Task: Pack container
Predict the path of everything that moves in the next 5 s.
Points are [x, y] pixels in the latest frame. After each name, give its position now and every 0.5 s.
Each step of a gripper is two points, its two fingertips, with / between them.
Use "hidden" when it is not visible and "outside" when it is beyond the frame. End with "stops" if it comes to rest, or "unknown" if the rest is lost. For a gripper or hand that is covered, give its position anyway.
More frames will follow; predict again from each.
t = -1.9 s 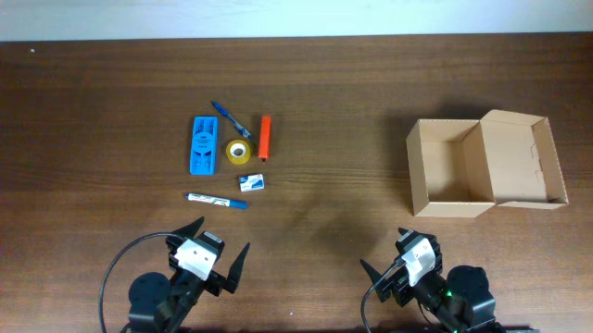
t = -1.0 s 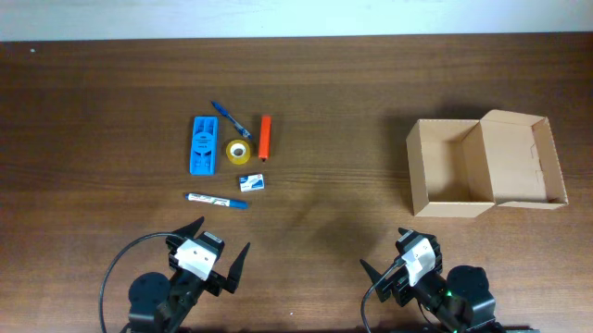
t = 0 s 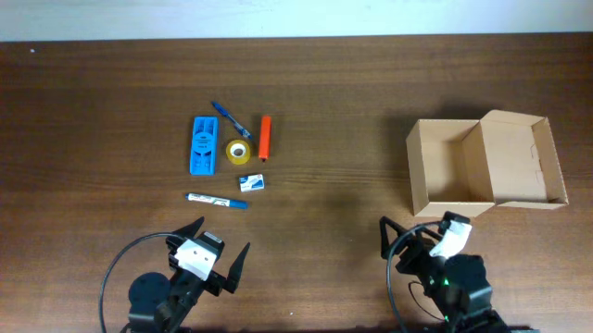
open cardboard box: [485, 164] [485, 164] [466, 163] [382, 143] [331, 134] [330, 140] [328, 146] stops
robot's right gripper: [384, 220]/[415, 227] [399, 148]/[442, 161] [416, 166]/[416, 166] [346, 164]/[346, 164] [329, 193]/[329, 193] [334, 218]/[335, 175] [319, 215]/[342, 175] [362, 258]/[400, 225] [376, 277]/[417, 248] stops

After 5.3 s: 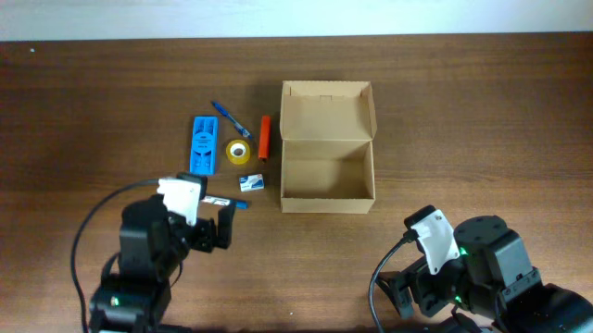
blue whiteboard eraser: [204, 145] [204, 145] [204, 145] [204, 145] [200, 143] [197, 141] [242, 127] [314, 146] [321, 172] [321, 180] [320, 182]
robot's left gripper: [187, 196]/[234, 207] [156, 145]/[202, 152] [174, 125]/[214, 131] [180, 121]/[217, 127] [186, 138]/[224, 146] [195, 144]/[214, 146] [237, 92]/[258, 104] [328, 132]/[333, 154] [328, 164]/[330, 184] [329, 172]/[330, 192] [326, 174]/[327, 194]

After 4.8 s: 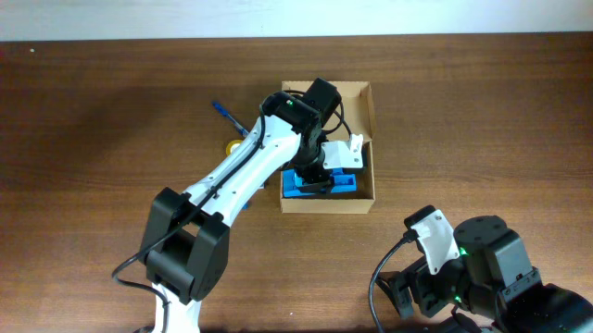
robot's left gripper: [326, 174]/[327, 194] [325, 173]/[327, 194] [327, 169]/[329, 190] [327, 173]/[326, 194] [323, 174]/[323, 200] [291, 125]/[300, 157] [245, 125]/[264, 156] [223, 169]/[255, 180] [230, 174]/[264, 173] [233, 182]/[267, 179] [238, 183]/[262, 181]

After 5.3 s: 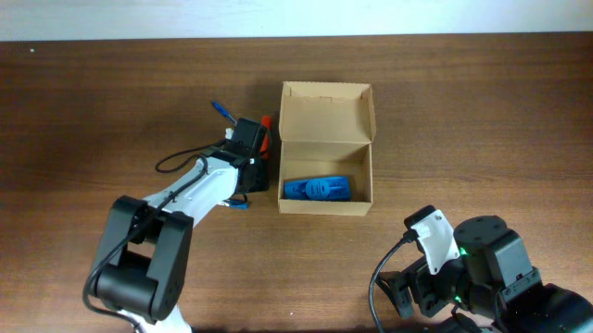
orange stapler: [265, 138] hidden hidden [265, 138] [265, 138] [265, 138] [265, 138] [265, 138] [264, 138] [261, 137] [255, 130]
robot's left gripper: [240, 183]/[260, 181] [257, 145]/[280, 146] [344, 154]/[355, 172] [367, 176]/[366, 197] [370, 162]/[371, 197] [228, 83]/[259, 105] [246, 127]/[272, 140] [258, 132]/[280, 141] [259, 133]/[276, 140] [259, 134]/[271, 139] [261, 136]/[267, 138]

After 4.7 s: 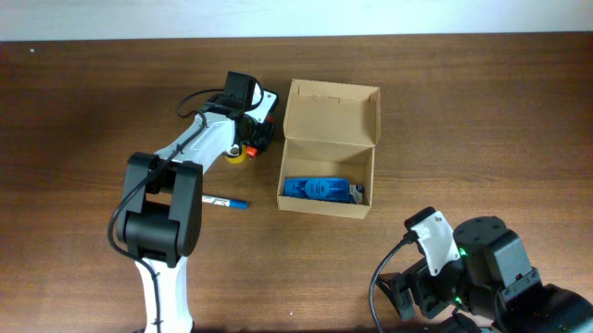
open cardboard box: [329, 149] [329, 149] [329, 149] [329, 147] [329, 140] [329, 137] [328, 136] [328, 135] [328, 135] [321, 134] [314, 133]
blue whiteboard eraser: [317, 189] [317, 189] [317, 189] [317, 187] [315, 180] [315, 177] [314, 176] [314, 176] [314, 176] [311, 176] [306, 176]
small blue and white staple box: [356, 193] [356, 193] [356, 193] [356, 192] [355, 186] [355, 183] [354, 182] [354, 181] [354, 181] [350, 181] [345, 180]
orange stapler: [259, 137] [254, 128] hidden hidden [309, 165] [310, 161] [312, 156] [313, 152] [313, 152] [309, 154] [303, 156]
robot's left gripper: [262, 135]/[268, 138] [243, 93]/[250, 96] [318, 135]/[320, 144] [330, 162]/[330, 170] [320, 153]/[320, 161] [320, 129]/[324, 171] [275, 99]/[309, 134] [282, 141]/[300, 147] [280, 148]/[289, 150] [279, 152]/[279, 152] [268, 152]/[268, 152]

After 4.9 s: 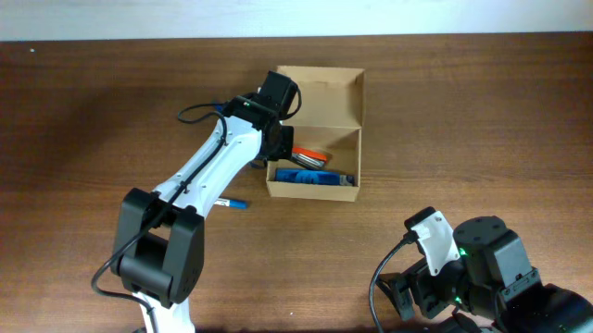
yellow tape roll: hidden hidden hidden [233, 151] [233, 151] hidden hidden hidden hidden hidden [316, 118]
robot's left gripper: [271, 152]/[271, 152] [262, 151]/[265, 151] [250, 138]/[264, 139] [201, 120]/[217, 120] [197, 125]/[216, 128] [215, 147]/[245, 153] [219, 146]/[250, 152] [222, 149]/[246, 154] [224, 149]/[244, 154] [208, 127]/[230, 132] [271, 99]/[293, 110]

